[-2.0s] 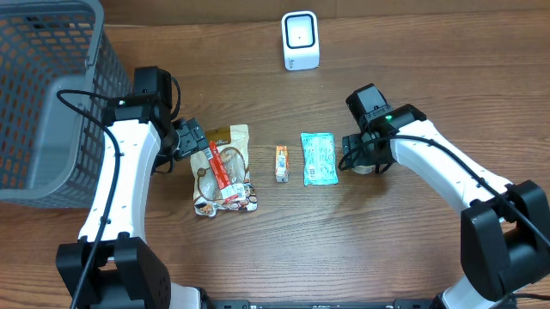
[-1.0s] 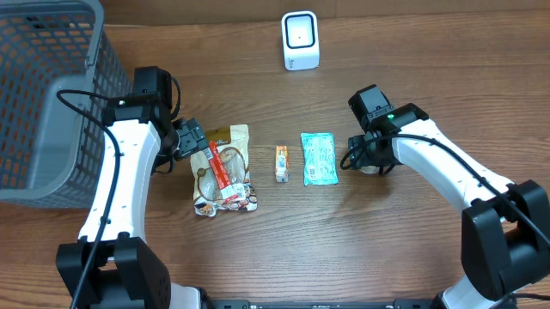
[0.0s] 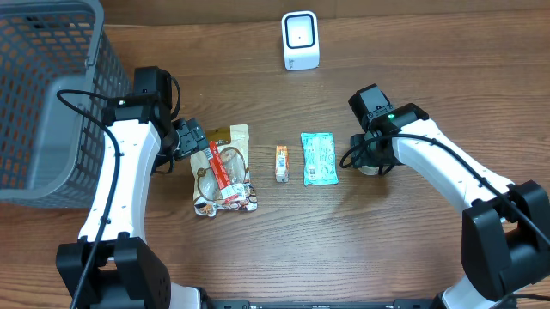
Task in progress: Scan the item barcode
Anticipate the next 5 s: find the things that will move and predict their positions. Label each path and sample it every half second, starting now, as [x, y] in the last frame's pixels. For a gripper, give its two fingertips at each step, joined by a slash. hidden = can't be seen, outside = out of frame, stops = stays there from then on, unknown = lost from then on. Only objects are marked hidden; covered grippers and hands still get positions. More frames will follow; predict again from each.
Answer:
robot's right gripper: [361, 158]/[390, 156] [355, 160]/[396, 158] [357, 142]/[401, 140] [355, 148]/[398, 144] [355, 154]/[397, 151] [354, 159]/[394, 156] [354, 161]/[391, 158] [355, 160]/[390, 158] [357, 161]/[390, 159] [356, 164]/[389, 161] [359, 164]/[386, 162]

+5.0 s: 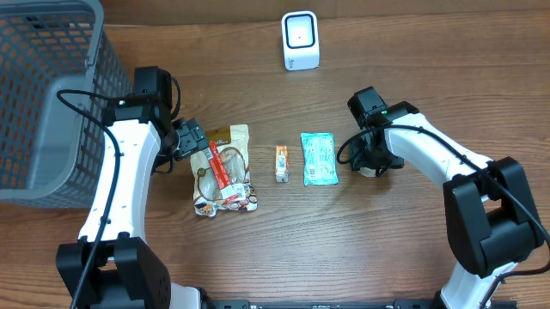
jar with green lid: [371, 160] [371, 133] hidden hidden hidden hidden hidden [302, 9] [302, 8] [305, 11] hidden
robot's right gripper: [359, 164]/[386, 162] [357, 139]/[384, 137] [339, 103]/[367, 101] [314, 64]/[341, 61] [302, 18]/[329, 18] [291, 13]/[315, 12] outside [290, 4]/[313, 5] [291, 1]/[314, 2] [291, 4]/[314, 4] outside

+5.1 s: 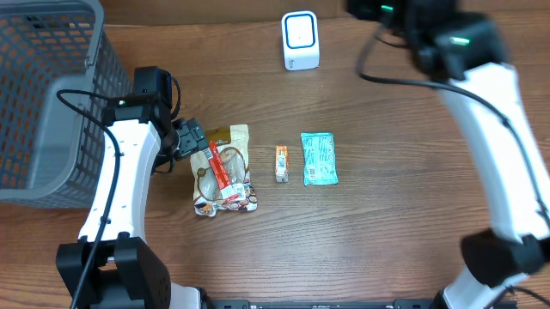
jar with green lid: hidden [450, 100] [439, 150] stops
robot's right gripper: outside [436, 97]/[465, 107] [427, 147]/[452, 157] [419, 149]/[459, 164] [408, 107]/[447, 119] [318, 129]/[348, 126] [307, 147]/[330, 141] [323, 154]/[343, 150] [317, 153]/[339, 150] [288, 148]/[305, 146] [271, 162]/[288, 158]

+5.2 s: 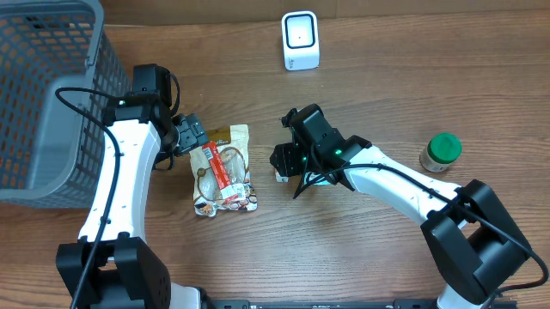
small orange and white pack: [282, 164] [282, 164] [282, 164] [282, 164] [282, 164] [282, 164] [281, 164] [279, 164] [269, 165] [262, 166] [262, 166]
robot's right gripper: [273, 161]/[290, 157] [284, 155]/[286, 154] [288, 158]/[288, 158] [292, 162]/[292, 162] [293, 164]/[293, 164] [294, 167]/[294, 167] [286, 166]/[289, 166] [283, 168]/[286, 167] [277, 172]/[280, 171] [271, 164]/[278, 162] [269, 155]/[278, 154]

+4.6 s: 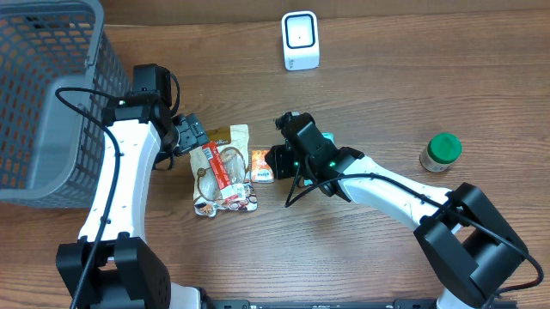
small orange and white pack: [262, 166] [262, 166] [262, 166] [262, 166] [262, 166] [265, 163] hidden hidden [367, 143] [373, 150] [373, 153]
robot's right gripper: [268, 159]/[276, 157] [269, 156]/[278, 154] [270, 167]/[279, 166] [267, 167]/[275, 166] [267, 165]/[275, 165] [271, 168]/[271, 168] [317, 152]/[317, 152] [365, 141]/[365, 141] [384, 153]/[384, 153] [384, 158]/[385, 157] [381, 159]/[382, 159]

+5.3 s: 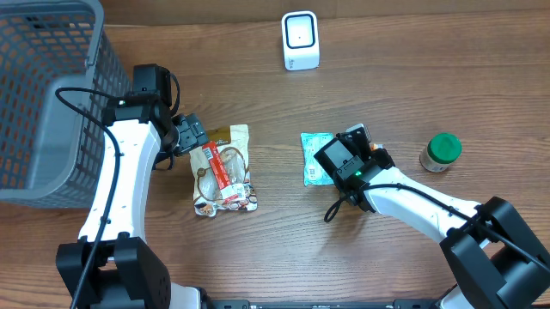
small orange and white pack: [372, 154] [372, 155] [371, 157] [370, 157] hidden hidden hidden hidden [374, 167] stops
robot's right gripper: [377, 162]/[382, 160] [373, 161]/[381, 157] [368, 163]/[376, 160] [366, 163]/[375, 160] [361, 164]/[369, 161] [358, 165]/[367, 161] [350, 154]/[364, 148] [354, 160]/[394, 149] [354, 162]/[382, 157] [355, 166]/[379, 160] [358, 165]/[377, 161]

